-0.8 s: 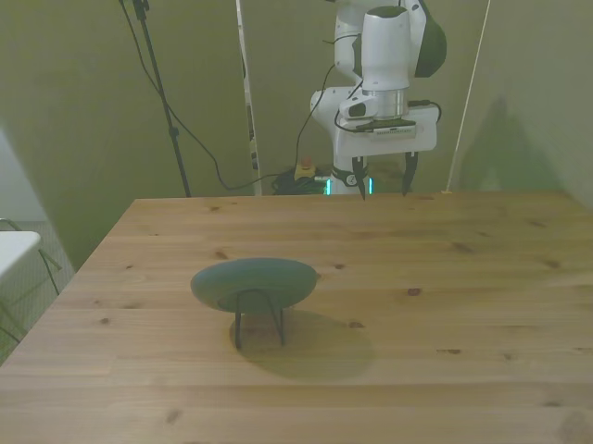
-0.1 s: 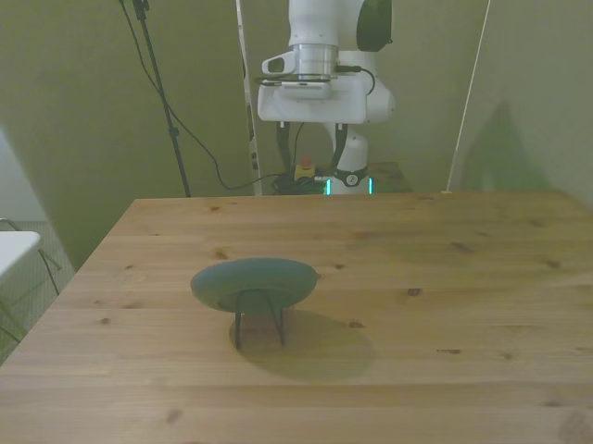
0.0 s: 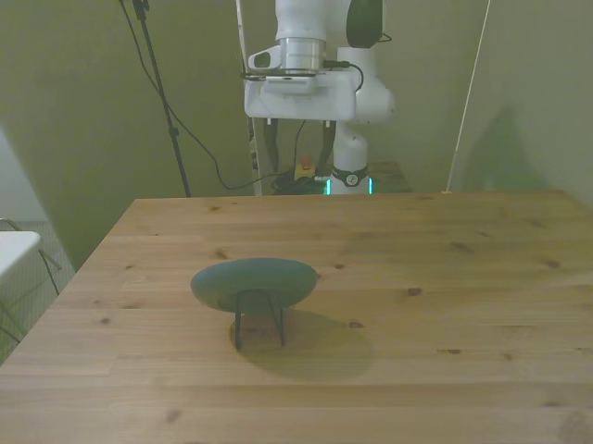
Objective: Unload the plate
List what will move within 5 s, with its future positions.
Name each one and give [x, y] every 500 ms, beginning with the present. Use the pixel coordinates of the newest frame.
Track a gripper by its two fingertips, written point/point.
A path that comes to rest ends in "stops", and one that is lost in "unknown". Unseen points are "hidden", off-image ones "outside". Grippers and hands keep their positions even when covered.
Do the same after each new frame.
teal plate: [254, 285] [254, 285] [254, 285] [254, 285] [254, 285] [254, 285] [254, 285] [253, 286] [249, 294] [245, 301] [271, 281]
black wire plate stand: [258, 314] [258, 314] [258, 314] [258, 314] [258, 314] [258, 314] [258, 314] [258, 315] [254, 320] [250, 325] [249, 327]
robot gripper: [276, 173]/[322, 175] [249, 192]/[296, 197] [225, 203]/[273, 214] [234, 224]/[285, 235] [251, 247]/[305, 258] [269, 266]/[326, 274] [275, 269]/[322, 275] [282, 272]/[316, 276] [288, 271]/[309, 274] [293, 270]/[301, 272] [320, 251]/[325, 252]

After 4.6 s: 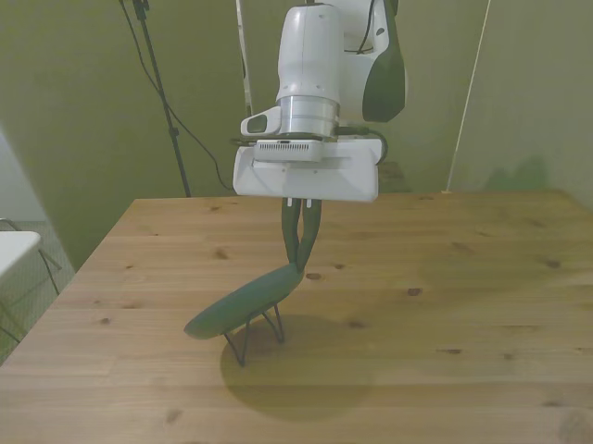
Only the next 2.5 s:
teal plate: [244, 302] [278, 275] [312, 248] [336, 234] [318, 252] [315, 255]
robot gripper: [295, 270]/[299, 272] [327, 246]/[331, 247] [359, 222]/[363, 223] [380, 216]/[384, 216] [360, 245]/[364, 246] [359, 254]/[362, 255]

